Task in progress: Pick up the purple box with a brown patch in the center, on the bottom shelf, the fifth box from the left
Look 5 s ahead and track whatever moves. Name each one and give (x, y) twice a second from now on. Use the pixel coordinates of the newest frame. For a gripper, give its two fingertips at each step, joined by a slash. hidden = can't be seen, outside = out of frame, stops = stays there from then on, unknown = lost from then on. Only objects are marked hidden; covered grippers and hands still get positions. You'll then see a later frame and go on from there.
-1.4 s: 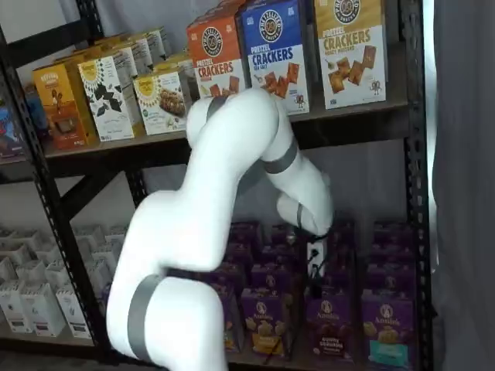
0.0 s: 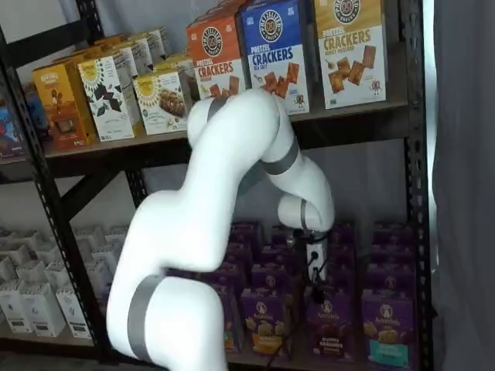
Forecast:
purple bunny grahams box with brown patch: (330, 323) (330, 323) (330, 323) (330, 323) (330, 323) (330, 323) (329, 324) (329, 324) (328, 325) (322, 327) (312, 330)
gripper: (318, 299)/(321, 275) (320, 306)/(322, 282) (322, 307)/(325, 283) (324, 311)/(327, 287) (324, 311)/(326, 289) (325, 309)/(326, 293) (325, 309)/(326, 299) (325, 311)/(326, 302) (323, 313)/(324, 305) (318, 313)/(319, 304) (308, 318)/(309, 309)

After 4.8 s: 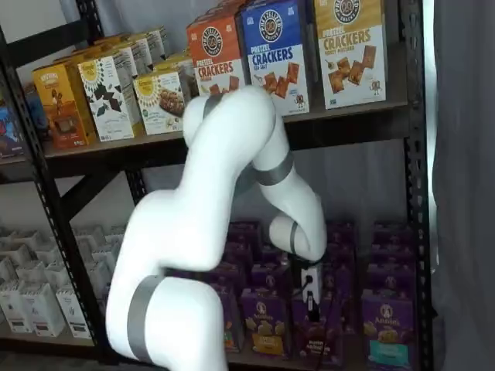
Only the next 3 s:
purple bunny grahams box with brown patch: (318, 328) (304, 332) (293, 333) (282, 333) (273, 334) (270, 335) (263, 329)
gripper: (313, 316)/(314, 307) (299, 322)/(301, 313) (284, 327)/(286, 317) (274, 328)/(276, 317) (269, 324)/(271, 313) (265, 322)/(268, 311) (258, 315)/(261, 305)

